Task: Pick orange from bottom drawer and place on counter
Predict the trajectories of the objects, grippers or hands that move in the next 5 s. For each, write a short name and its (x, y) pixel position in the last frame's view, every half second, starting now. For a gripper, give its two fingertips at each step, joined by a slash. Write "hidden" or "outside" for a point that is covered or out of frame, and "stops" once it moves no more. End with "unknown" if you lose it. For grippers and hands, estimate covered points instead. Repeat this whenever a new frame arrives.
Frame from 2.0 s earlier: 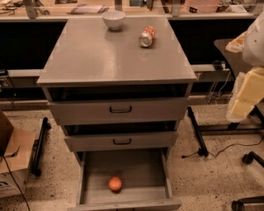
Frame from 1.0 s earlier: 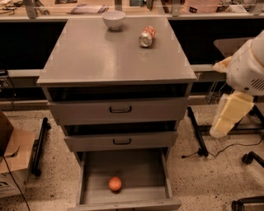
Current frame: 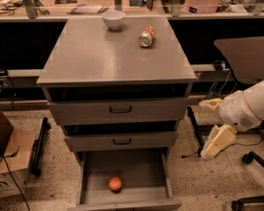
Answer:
robot gripper with yellow fingers: (204, 157)/(200, 104) (195, 162)/(194, 112) (176, 178)/(177, 133) (160, 192)/(164, 153) (152, 201)/(156, 167) (141, 196)/(147, 166) (130, 191)/(137, 166) (121, 189)/(129, 166) (116, 190)/(126, 167) (111, 190)/(122, 167) (107, 189)/(119, 167)

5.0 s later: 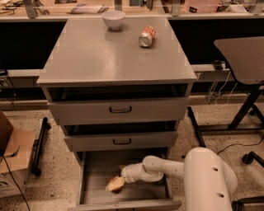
orange: (115, 184) (115, 184) (115, 184) (115, 184) (113, 186) (111, 186) (111, 185) (114, 186) (123, 183) (133, 173) (142, 155)
robot gripper with yellow fingers: (107, 189)/(119, 167) (106, 190)/(120, 170) (106, 190)/(120, 172) (106, 188)/(117, 174) (105, 189)/(114, 177) (104, 191)/(113, 178) (105, 190)/(112, 177) (108, 192)/(111, 177) (116, 191)/(118, 172) (126, 184)/(128, 162) (133, 168)/(135, 141)

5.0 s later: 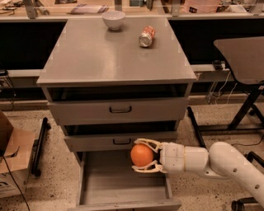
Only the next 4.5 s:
orange: (142, 155) (140, 150) (136, 128) (130, 98) (121, 69) (114, 48) (111, 40) (110, 40) (113, 44) (117, 47)
robot gripper with yellow fingers: (133, 168)/(135, 141) (131, 163)/(133, 137) (127, 142)/(127, 115) (121, 112)/(119, 84) (113, 85)/(111, 54) (107, 63)/(105, 32) (102, 53)/(103, 26) (102, 52)/(103, 27) (105, 54)/(109, 33) (108, 56)/(113, 36)

